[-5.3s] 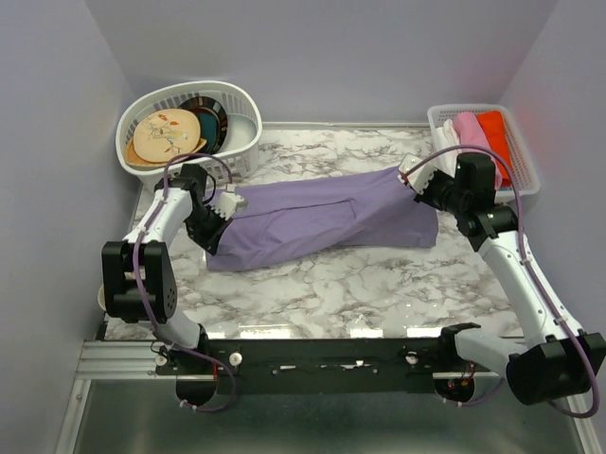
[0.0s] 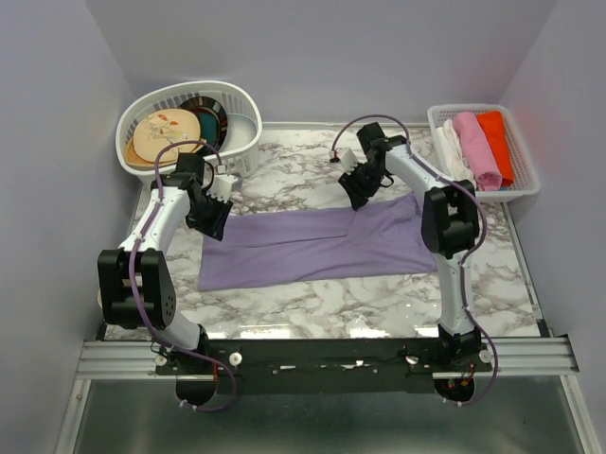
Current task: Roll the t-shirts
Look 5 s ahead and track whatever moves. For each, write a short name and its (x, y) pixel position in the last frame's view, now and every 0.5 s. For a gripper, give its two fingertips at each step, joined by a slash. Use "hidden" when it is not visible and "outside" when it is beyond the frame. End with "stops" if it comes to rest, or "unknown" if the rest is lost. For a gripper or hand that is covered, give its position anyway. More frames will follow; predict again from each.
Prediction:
robot's left gripper: (214, 234)/(221, 238) (214, 233)/(221, 237) (214, 231)/(221, 235) (214, 228)/(221, 232) (216, 224)/(223, 228) (216, 224)/(223, 227) (216, 224)/(223, 227) (216, 225)/(223, 229) (216, 225)/(223, 229) (233, 243)/(233, 243) (229, 254)/(231, 255)
robot's right gripper: (353, 208)/(359, 201) (356, 212)/(362, 205) (357, 214)/(363, 206) (359, 215)/(365, 206) (359, 209)/(366, 200) (359, 213)/(365, 206) (361, 212)/(361, 212) (352, 202)/(352, 202) (353, 210)/(360, 200) (390, 209)/(397, 202) (389, 196)/(401, 191)

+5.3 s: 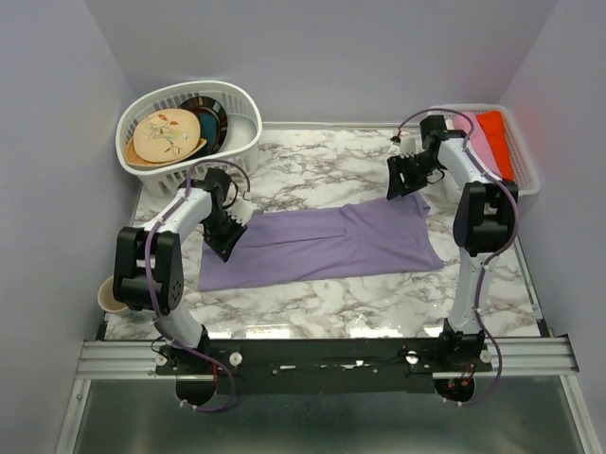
robot's left gripper: (225, 258)/(227, 260) (223, 256)/(225, 258) (223, 257)/(225, 259) (223, 257)/(225, 259) (222, 258)/(224, 260) (218, 259)/(220, 261) (226, 257)/(227, 258) (234, 274)/(234, 274) (236, 280)/(236, 280) (240, 254)/(240, 254) (237, 267)/(237, 267)
robot's right gripper: (387, 198)/(399, 196) (384, 197)/(396, 195) (389, 195)/(401, 192) (388, 201)/(401, 200) (376, 207)/(384, 209) (388, 170)/(393, 171) (400, 191)/(405, 187) (396, 212)/(396, 212) (381, 177)/(381, 177) (386, 174)/(386, 174) (390, 208)/(390, 208)

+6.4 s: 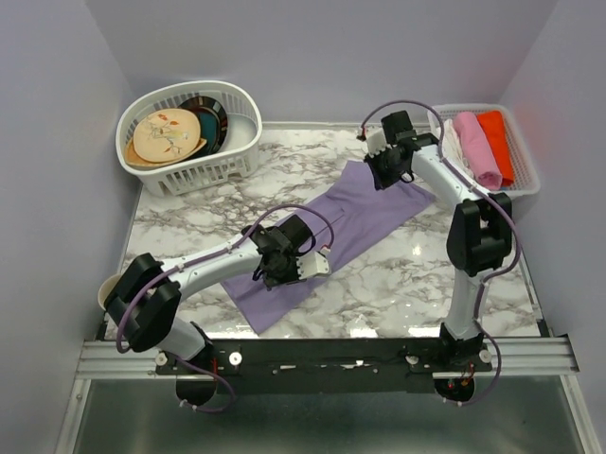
purple t-shirt: (325, 240) (326, 242) (327, 243) (327, 245) (327, 241) (327, 235) (327, 230) (327, 224) (327, 219) stops
robot's left gripper: (278, 284)/(278, 284) (287, 286)/(287, 286) (301, 290)/(301, 290) (311, 300)/(311, 300) (327, 291)/(327, 291) (314, 292)/(314, 292) (314, 293)/(314, 293) (317, 292)/(317, 292) (326, 286)/(326, 286) (322, 268)/(323, 269) (269, 249)/(287, 253)
robot's right gripper: (376, 189)/(376, 189) (383, 192)/(383, 192) (376, 180)/(376, 180) (354, 163)/(354, 163) (372, 140)/(387, 126) (398, 189)/(415, 184) (397, 173)/(406, 171) (397, 170)/(399, 169) (366, 134)/(366, 134) (366, 128)/(380, 114) (366, 193)/(385, 191)

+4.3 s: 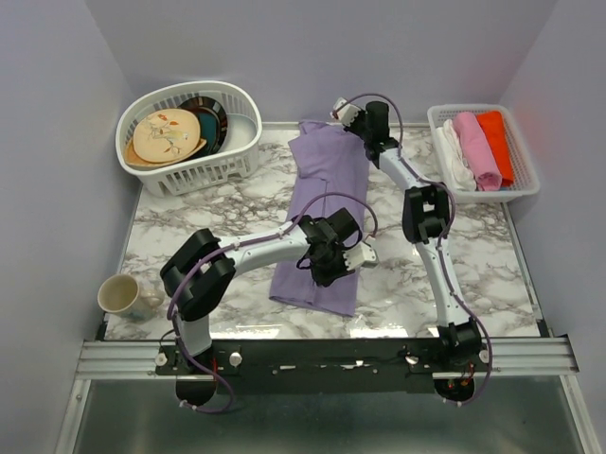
purple t-shirt: (327, 216) (327, 216) (327, 216) (327, 216) (327, 216) (327, 216) (327, 213) (328, 207) (329, 200) stops
robot's left gripper: (328, 286)/(328, 286) (283, 224)/(298, 233) (262, 275)/(280, 273) (270, 293)/(280, 290) (272, 294)/(278, 293) (273, 295)/(277, 294) (276, 294)/(276, 294) (284, 280)/(284, 280) (283, 265)/(283, 265) (285, 245)/(285, 245) (283, 243)/(283, 243)
robot's right gripper: (358, 119)/(361, 115) (379, 125)/(405, 114) (363, 277)/(380, 283) (359, 308)/(374, 318) (347, 311)/(361, 321) (348, 309)/(357, 315) (351, 306)/(351, 306) (360, 294)/(360, 294) (357, 269)/(357, 269) (358, 263)/(358, 263) (357, 255)/(357, 255)

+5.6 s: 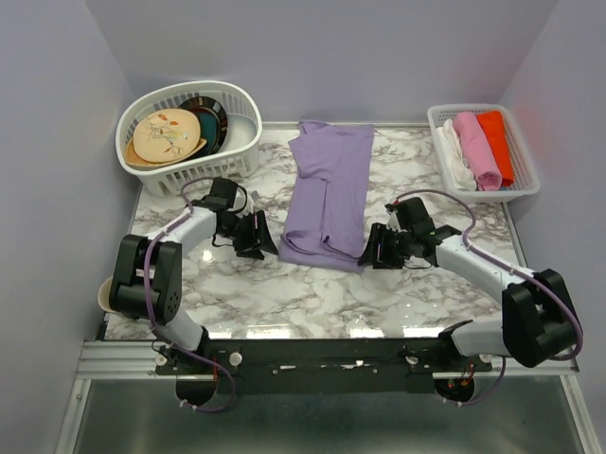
robot's left gripper: (264, 255)/(277, 251) (272, 259)/(285, 251) (280, 260)/(285, 257) (283, 262)/(284, 261) (284, 262)/(284, 262) (289, 272)/(289, 272) (290, 271)/(290, 271) (287, 250)/(287, 250) (295, 221)/(295, 221) (292, 221)/(292, 221) (280, 205)/(288, 202)
robot's right gripper: (359, 263)/(373, 266) (352, 265)/(366, 270) (350, 263)/(360, 268) (352, 267)/(362, 273) (359, 271)/(359, 271) (365, 277)/(365, 277) (367, 279)/(367, 279) (367, 251)/(367, 251) (364, 226)/(364, 226) (364, 222)/(364, 222) (366, 198)/(379, 198)

